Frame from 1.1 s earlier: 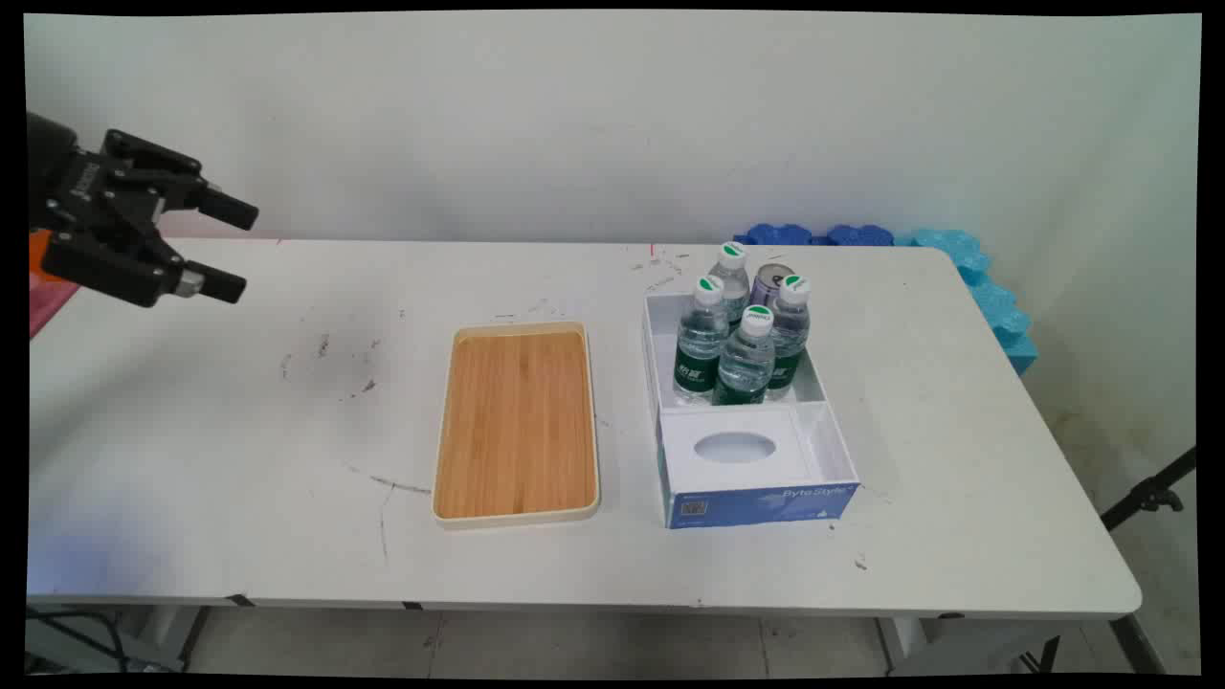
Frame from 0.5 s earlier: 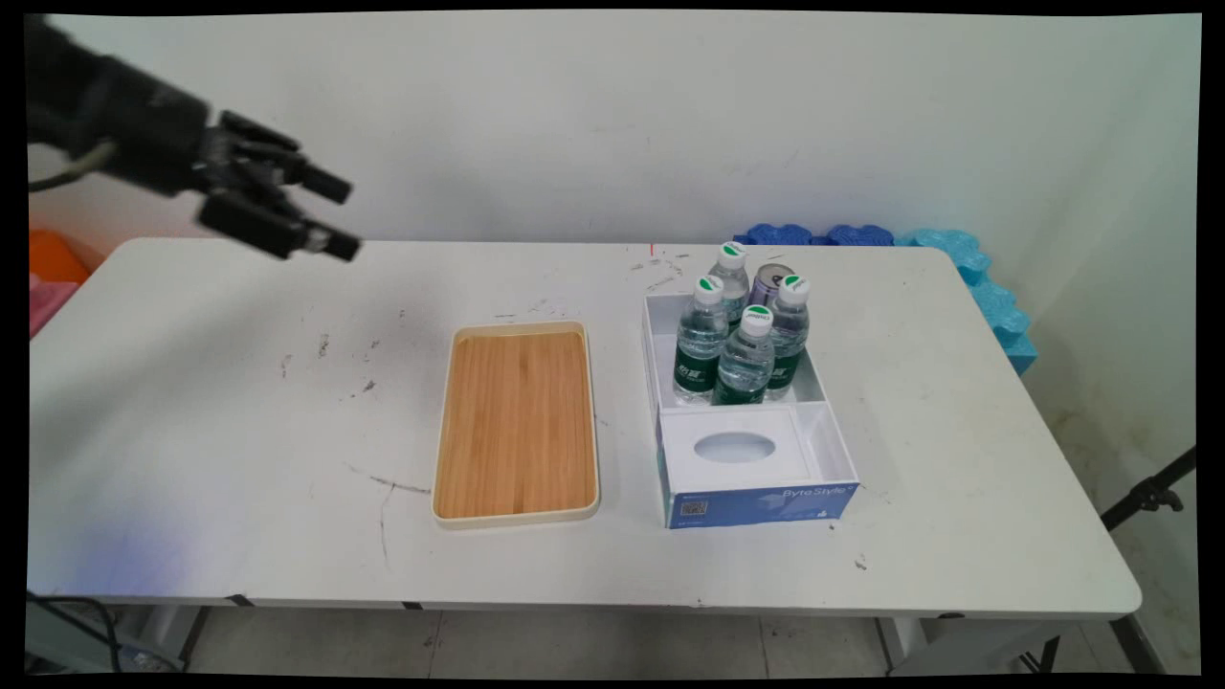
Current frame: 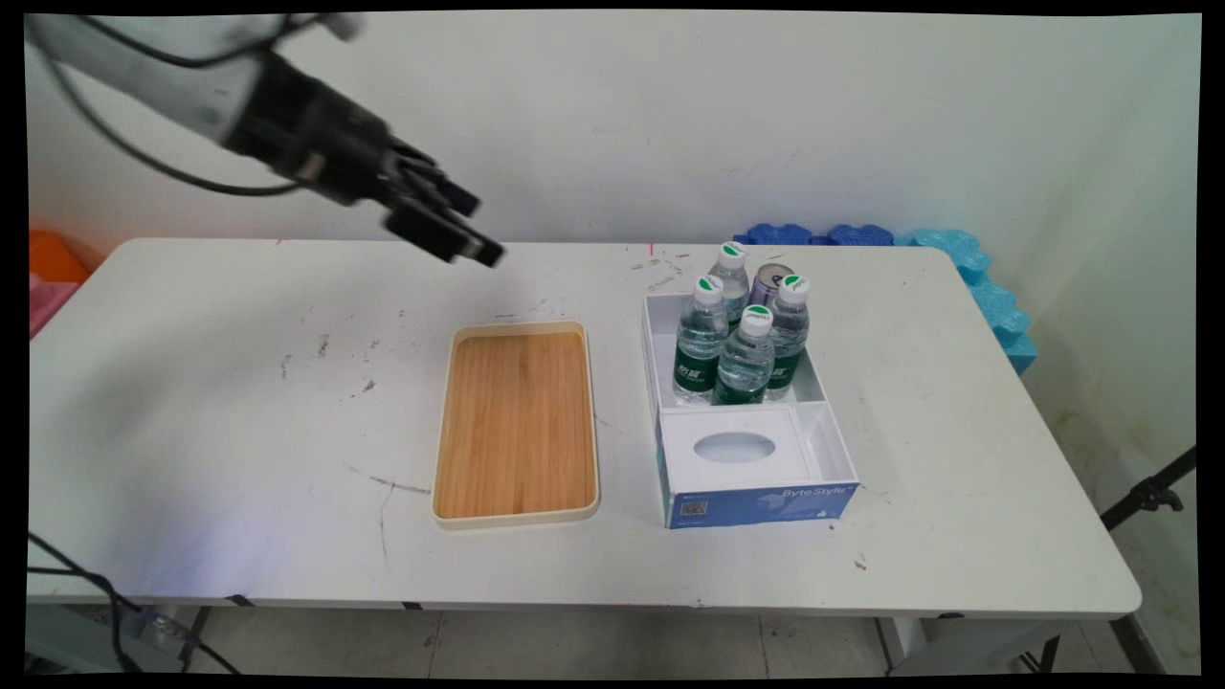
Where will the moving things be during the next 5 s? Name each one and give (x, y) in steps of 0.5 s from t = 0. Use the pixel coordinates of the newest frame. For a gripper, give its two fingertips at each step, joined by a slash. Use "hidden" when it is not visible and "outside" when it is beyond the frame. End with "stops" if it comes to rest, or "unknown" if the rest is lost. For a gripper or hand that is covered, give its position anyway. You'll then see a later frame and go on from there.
water bottle with green label: (701, 341) (701, 341) (701, 341) (701, 341) (702, 339) (704, 336) (708, 325) (698, 284) (656, 243) (574, 271) (503, 334)
black two-finger gripper: (500, 256)/(477, 207) (615, 297)/(586, 246) (680, 333)/(655, 285) (691, 350)/(679, 302) (703, 361)/(701, 314) (715, 365)/(720, 320) (719, 352)/(725, 311) (707, 309)/(712, 270) (670, 270)/(669, 231) (583, 301)/(585, 255) (499, 364)/(511, 315)

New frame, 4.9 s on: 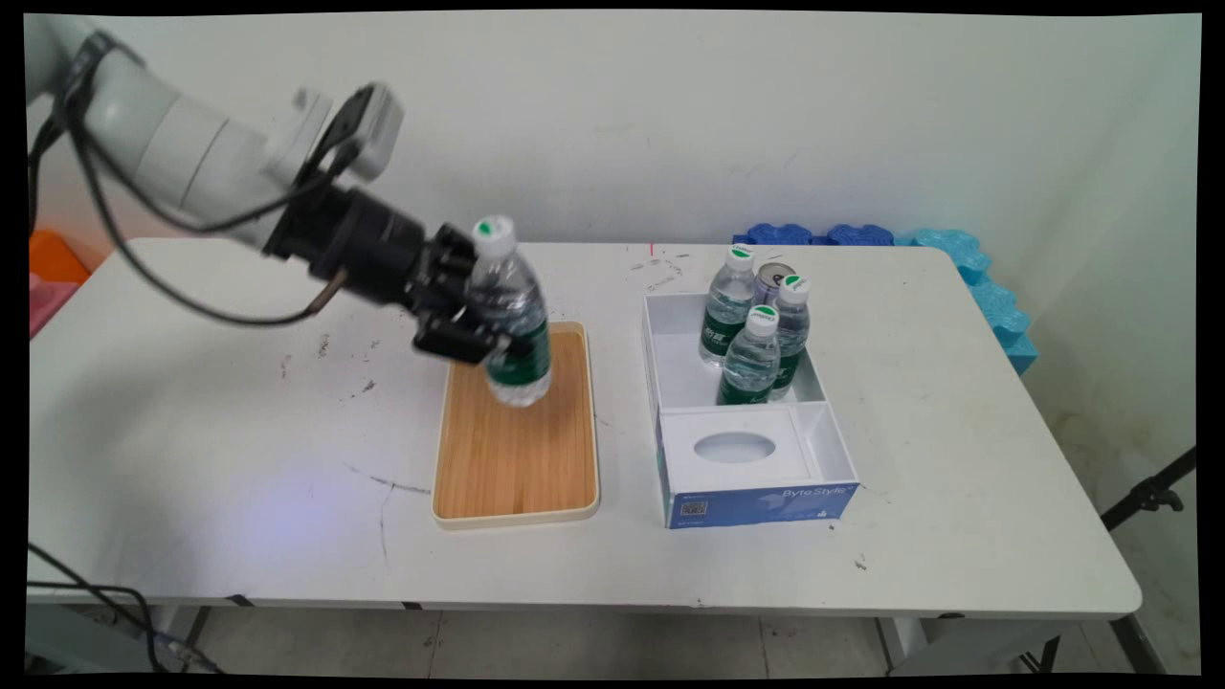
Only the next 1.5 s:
water bottle with green label: (509, 318) (490, 377) (519, 404) (535, 417)
black two-finger gripper: (505, 348)/(517, 299) (485, 406)/(498, 360) (521, 436)/(530, 389) (535, 449)/(546, 401)

